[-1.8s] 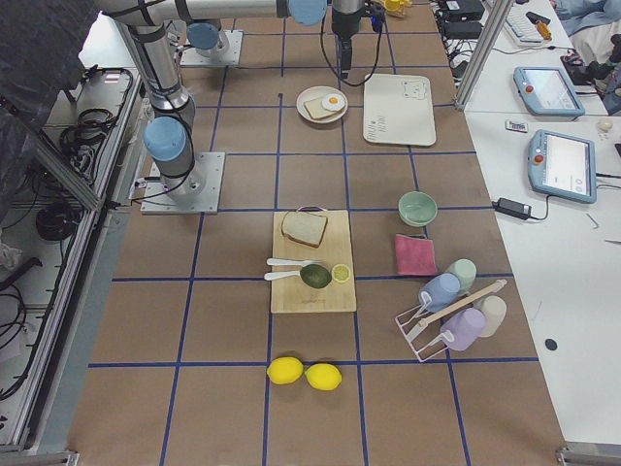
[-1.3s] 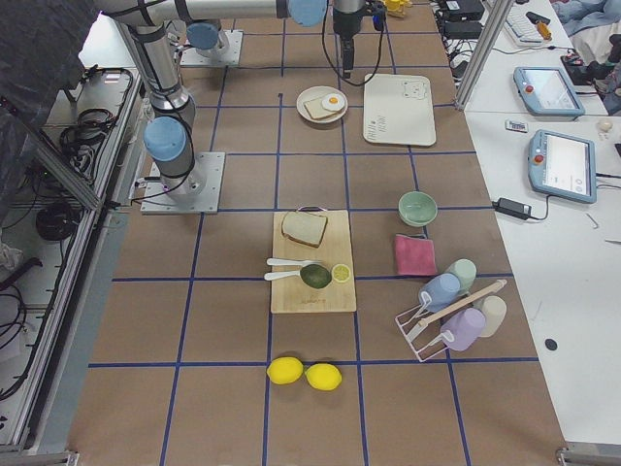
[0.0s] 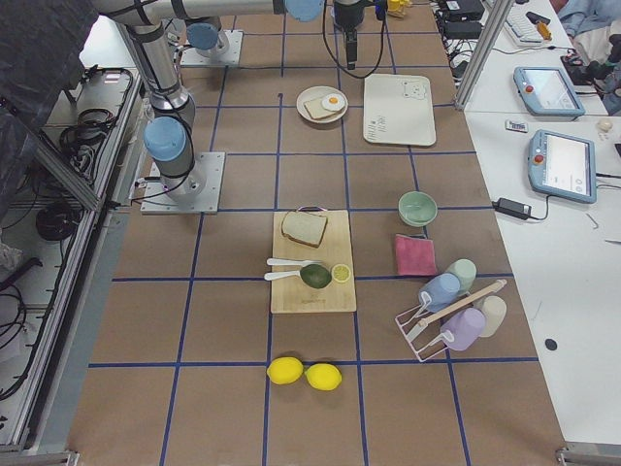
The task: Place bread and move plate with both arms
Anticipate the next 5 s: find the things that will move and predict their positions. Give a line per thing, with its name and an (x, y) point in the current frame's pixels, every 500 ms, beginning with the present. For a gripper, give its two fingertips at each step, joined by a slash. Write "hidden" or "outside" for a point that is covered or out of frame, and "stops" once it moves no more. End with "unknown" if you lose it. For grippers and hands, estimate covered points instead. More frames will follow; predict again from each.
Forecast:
plain bread slice: (305, 228) (305, 228) (305, 228) (305, 228) (305, 228) (305, 228) (305, 228) (305, 228) (304, 230) (304, 225) (310, 205)
robot's right gripper: (350, 49)/(352, 69) (346, 51)/(348, 70) (345, 59)/(347, 76) (346, 66)/(348, 84) (333, 133)/(333, 151) (317, 186)/(314, 199) (309, 209)/(306, 219) (308, 214)/(305, 224) (307, 217)/(305, 223) (305, 218)/(305, 220) (305, 203)/(305, 203)

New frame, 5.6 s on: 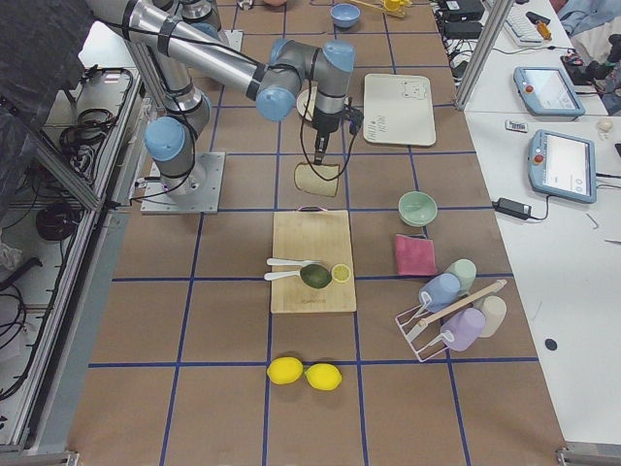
plain bread slice: (317, 180) (324, 144) (331, 108) (334, 94) (331, 99) (326, 95) stops
robot's left gripper: outside outside outside outside outside outside outside (330, 6)/(333, 17) (339, 39)/(340, 49) (339, 63)/(338, 71) (338, 75)/(336, 83)
robot's right gripper: (317, 166)/(317, 166) (322, 115)/(322, 116) (333, 73)/(333, 73) (335, 81)/(335, 81) (325, 85)/(325, 85) (321, 72)/(321, 79) (333, 65)/(333, 81) (332, 53)/(331, 72) (341, 52)/(341, 72) stops

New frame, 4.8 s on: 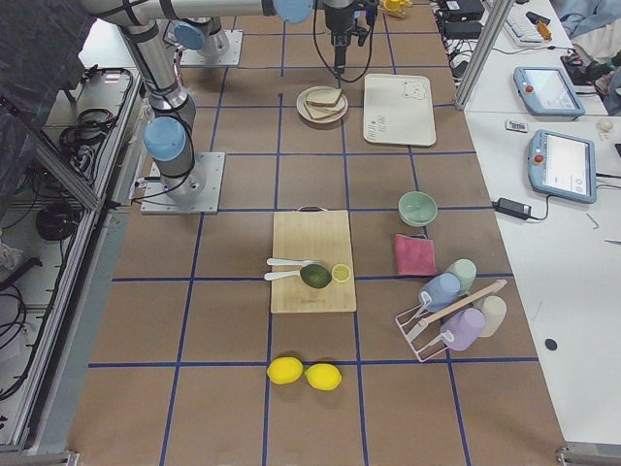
plain bread slice: (324, 97) (324, 97) (324, 97) (324, 97) (326, 96) (334, 89) (342, 82) (356, 81) (376, 85) (397, 89) (394, 97)
round cream plate: (322, 105) (322, 105) (322, 105) (322, 105) (325, 103) (332, 96) (340, 90) (355, 89) (376, 93) (397, 97) (396, 104)
sandwich base bread slice: (319, 108) (319, 108) (319, 108) (320, 108) (322, 106) (330, 101) (338, 95) (353, 94) (374, 97) (395, 101) (393, 108)
fried egg: (333, 102) (333, 102) (333, 102) (333, 102) (335, 101) (343, 94) (351, 88) (366, 86) (387, 90) (408, 94) (407, 102)
robot's left gripper: (339, 70)/(338, 78) (336, 80)/(334, 88) (333, 83)/(331, 91) (328, 87)/(327, 92) (330, 89)/(329, 90) (335, 85)/(335, 86) (343, 76)/(343, 76) (357, 64)/(357, 64) (380, 63)/(380, 63) (398, 78)/(398, 78) (397, 86)/(397, 86)

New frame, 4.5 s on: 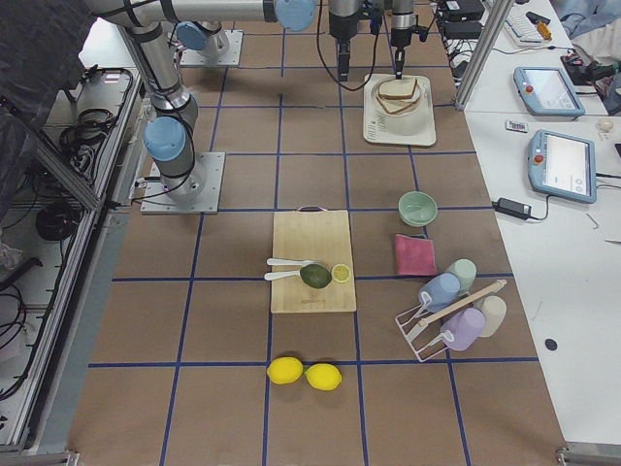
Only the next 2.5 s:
plain bread slice: (397, 89) (394, 97) (392, 102) stops
round cream plate: (397, 97) (396, 105) (395, 110) stops
fried egg: (408, 94) (407, 102) (406, 107) stops
robot's left gripper: (398, 78)/(398, 78) (397, 86)/(397, 86) (397, 72)/(398, 77) (392, 36)/(396, 41) (370, 6)/(374, 15) outside/(346, 8)

